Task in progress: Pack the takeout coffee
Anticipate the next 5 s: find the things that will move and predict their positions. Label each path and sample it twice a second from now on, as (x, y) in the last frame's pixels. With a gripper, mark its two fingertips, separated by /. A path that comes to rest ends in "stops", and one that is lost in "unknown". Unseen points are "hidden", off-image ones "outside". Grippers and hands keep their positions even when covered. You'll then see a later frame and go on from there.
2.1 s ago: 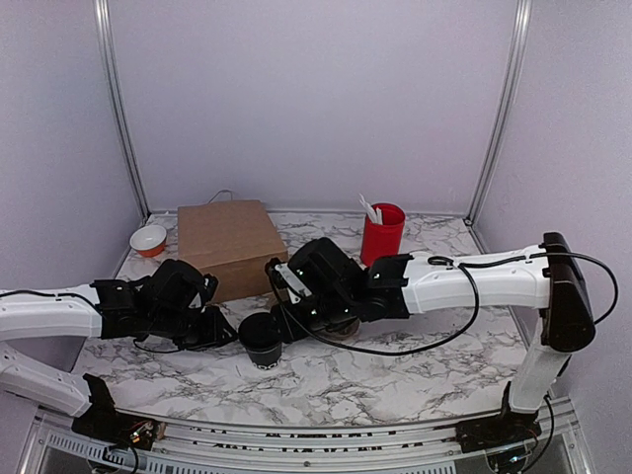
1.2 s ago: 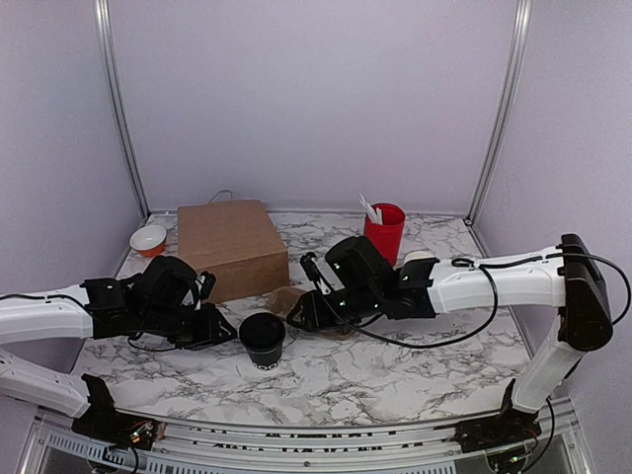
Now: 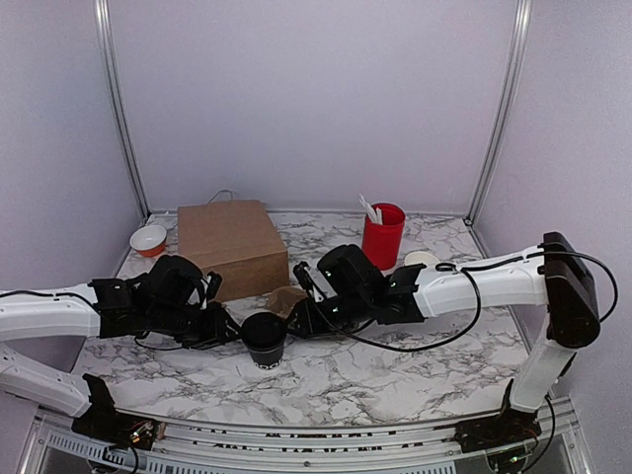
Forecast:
robot's left gripper: (236, 337)/(243, 335) (241, 338)/(246, 336) (242, 338)/(246, 336) (239, 334)/(244, 333) (243, 322)/(248, 321) (240, 317)/(246, 315) (240, 318)/(247, 316) (233, 312)/(243, 310) (207, 296)/(227, 289) (194, 294)/(228, 280) (187, 293)/(220, 278)
robot's right gripper: (283, 329)/(295, 328) (284, 330)/(293, 329) (285, 331)/(293, 331) (284, 324)/(293, 323) (287, 320)/(297, 319) (289, 316)/(300, 314) (282, 309)/(297, 305) (260, 313)/(290, 296) (256, 324)/(287, 304) (250, 333)/(281, 310) (250, 342)/(280, 317)

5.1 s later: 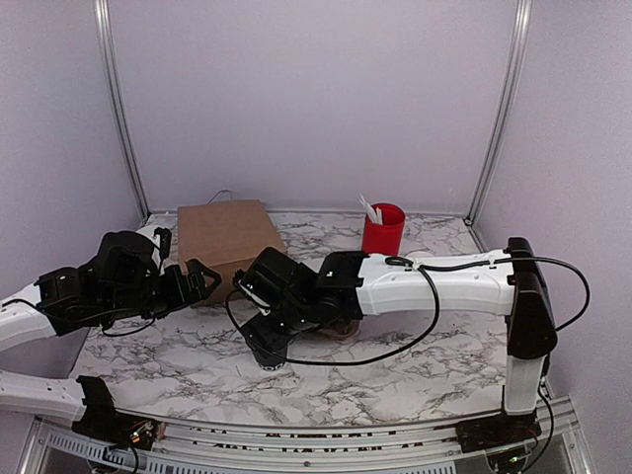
black lidded coffee cup: (269, 341) (269, 341) (269, 342) (275, 342) (291, 345) (366, 337) (430, 317) (466, 306) (473, 304) stops
robot's left gripper: (187, 294)/(219, 279) (185, 296)/(218, 281) (186, 296)/(218, 281) (186, 297)/(219, 281) (187, 298)/(220, 283) (195, 301)/(229, 287) (196, 300)/(230, 287) (192, 295)/(225, 280) stops
robot's right gripper: (250, 342)/(280, 318) (254, 342)/(281, 320) (254, 342)/(282, 320) (255, 341)/(282, 320) (278, 342)/(305, 322) (359, 331)/(388, 319) (429, 300)/(457, 300) (464, 288)/(491, 292) (464, 287)/(496, 291) (465, 287)/(500, 291) (470, 280)/(506, 284)

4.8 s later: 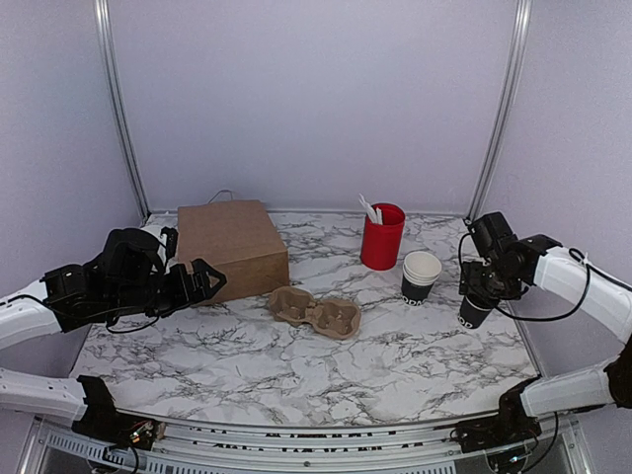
brown paper bag: (232, 251) (232, 251) (232, 251) (232, 251) (232, 251) (232, 251) (233, 250) (233, 249) (234, 251) (233, 251) (218, 248)
robot's left gripper: (192, 294)/(224, 279) (188, 292)/(222, 278) (151, 264)/(183, 242) (155, 250)/(174, 238) (165, 226)/(180, 215) (174, 216)/(187, 207) (180, 212)/(188, 206) (179, 207)/(186, 202) (181, 215)/(188, 210) (187, 210)/(187, 210) (171, 168)/(171, 168)
robot's right gripper: (468, 284)/(504, 288) (468, 269)/(504, 274) (441, 257)/(476, 260) (424, 248)/(458, 251) (422, 245)/(456, 248) (433, 243)/(466, 247) (433, 243)/(467, 248) (433, 243)/(467, 248) (433, 243)/(467, 248) (432, 244)/(465, 249) (407, 255)/(440, 256)

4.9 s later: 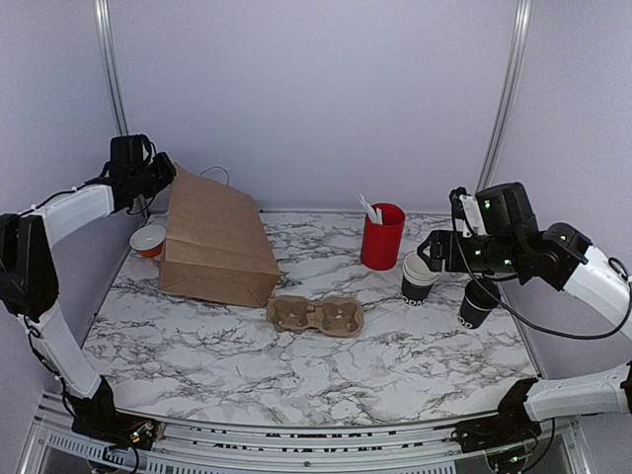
brown paper bag: (215, 244) (229, 264) (215, 260) (205, 257) (212, 237) (217, 226) (217, 224) (217, 224) (217, 224) (217, 224) (197, 217)
cardboard cup carrier: (315, 315) (345, 328) stops
robot's left gripper: (174, 171)/(174, 171) (167, 192)/(167, 192) (153, 188)/(153, 188) (162, 181)/(162, 181) (189, 243)/(197, 241) (170, 243)/(186, 237) (139, 181)/(164, 168) (152, 148)/(177, 139) (175, 146)/(202, 140) (189, 164)/(197, 163) (185, 145)/(185, 145)
robot's right gripper: (419, 250)/(452, 253) (328, 293)/(357, 287) (270, 330)/(290, 324) (251, 309)/(269, 307) (245, 301)/(262, 300) (260, 285)/(278, 284) (281, 274)/(304, 271) (306, 267)/(334, 263) (329, 263)/(359, 259) (338, 265)/(369, 261) (341, 267)/(372, 263)

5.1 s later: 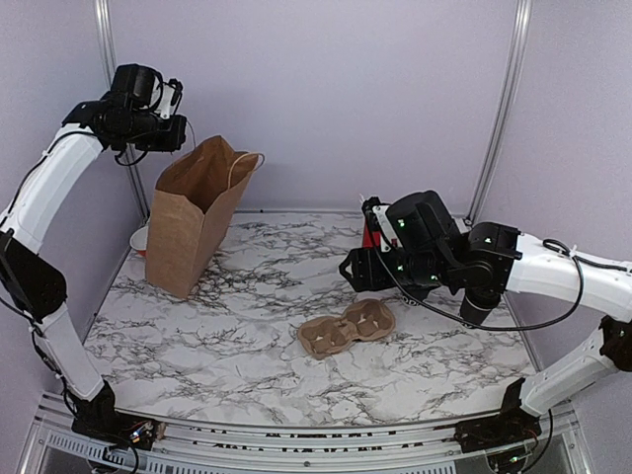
brown paper bag: (194, 216) (181, 244) (195, 289) (200, 306) (200, 308) (200, 307) (202, 307) (206, 311) (210, 315) (218, 315) (230, 322)
cardboard cup carrier: (346, 328) (346, 328) (346, 328) (346, 328) (346, 328) (345, 325) (336, 315) (310, 292) (285, 269) (265, 281) (271, 295)
robot's left gripper: (182, 140)/(182, 140) (207, 175)/(207, 175) (231, 218)/(231, 218) (237, 247)/(237, 247) (222, 239)/(222, 239) (222, 236)/(222, 236) (223, 234)/(223, 234) (231, 236)/(231, 236) (241, 226)/(241, 226) (247, 226)/(247, 226) (257, 237)/(257, 237)
robot's right gripper: (341, 269)/(372, 264) (340, 286)/(372, 279) (344, 307)/(376, 296) (337, 328)/(367, 316) (332, 336)/(358, 324) (333, 335)/(352, 326) (335, 312)/(352, 305) (343, 271)/(362, 263) (296, 258)/(313, 245) (260, 284)/(268, 267) (266, 297)/(271, 280)

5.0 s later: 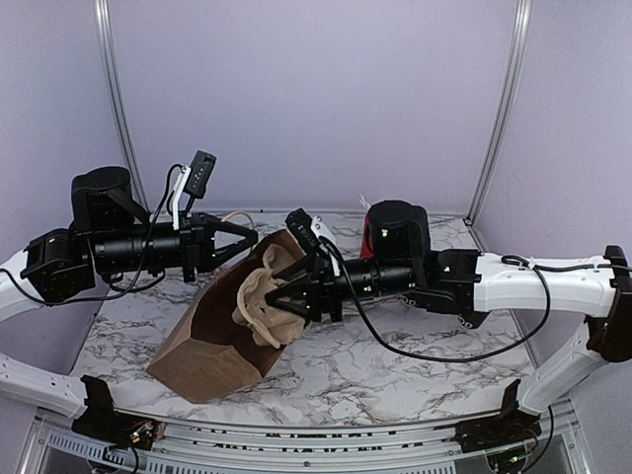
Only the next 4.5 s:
brown paper bag: (231, 323) (245, 330) (253, 329) (253, 334) (257, 339) (258, 344) (252, 348) (246, 344) (237, 338) (234, 337)
cardboard cup carrier: (272, 296) (271, 307) (271, 314) (273, 326) (279, 333) (282, 335) (278, 340) (264, 344) (254, 340) (251, 340)
robot's left gripper: (257, 238)/(257, 238) (268, 247)/(268, 247) (274, 232)/(274, 232) (311, 252)/(311, 252) (317, 244)/(317, 244) (324, 258)/(324, 258) (326, 257)/(326, 257) (276, 250)/(281, 274) (196, 240)/(204, 256) (153, 264)/(170, 256)
robot's right gripper: (267, 300)/(272, 283) (270, 307)/(281, 291) (267, 322)/(279, 306) (270, 325)/(282, 309) (284, 337)/(297, 322) (274, 333)/(286, 319) (267, 348)/(279, 333) (262, 349)/(274, 334) (250, 344)/(262, 331) (248, 343)/(261, 330)

